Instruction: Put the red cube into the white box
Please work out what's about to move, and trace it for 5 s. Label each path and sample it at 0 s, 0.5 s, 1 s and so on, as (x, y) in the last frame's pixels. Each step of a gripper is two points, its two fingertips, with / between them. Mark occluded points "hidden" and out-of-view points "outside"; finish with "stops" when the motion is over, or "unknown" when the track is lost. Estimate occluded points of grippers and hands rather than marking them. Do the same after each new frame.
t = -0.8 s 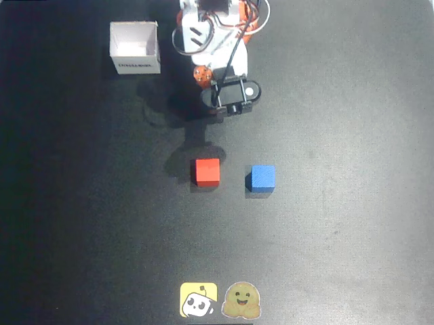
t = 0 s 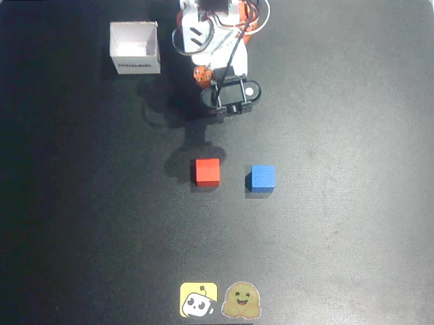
red cube: (207, 173) (207, 173) (207, 173) (207, 173) (207, 173) (207, 173) (207, 173) (207, 173) (185, 134) (149, 70) (142, 50)
orange and white gripper: (216, 116)/(223, 116) (216, 116)/(223, 116) (214, 131)/(221, 131) (210, 156)/(218, 155) (205, 180)/(214, 179) (187, 176)/(219, 179) (185, 180)/(221, 178) (191, 179)/(219, 177) (176, 141)/(195, 137) (144, 79)/(158, 73) (132, 58)/(143, 51)

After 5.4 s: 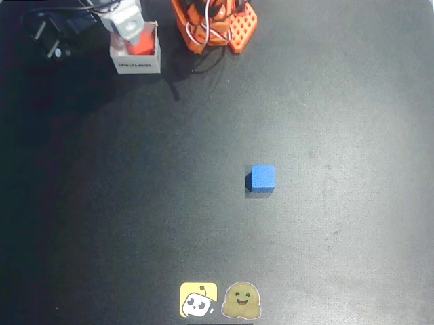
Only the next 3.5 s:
orange and white gripper: (125, 49)/(136, 43) (140, 84)/(151, 80) (184, 154)/(196, 154) (211, 134)/(218, 134) (215, 124)/(222, 124) (216, 118)/(223, 118) stops

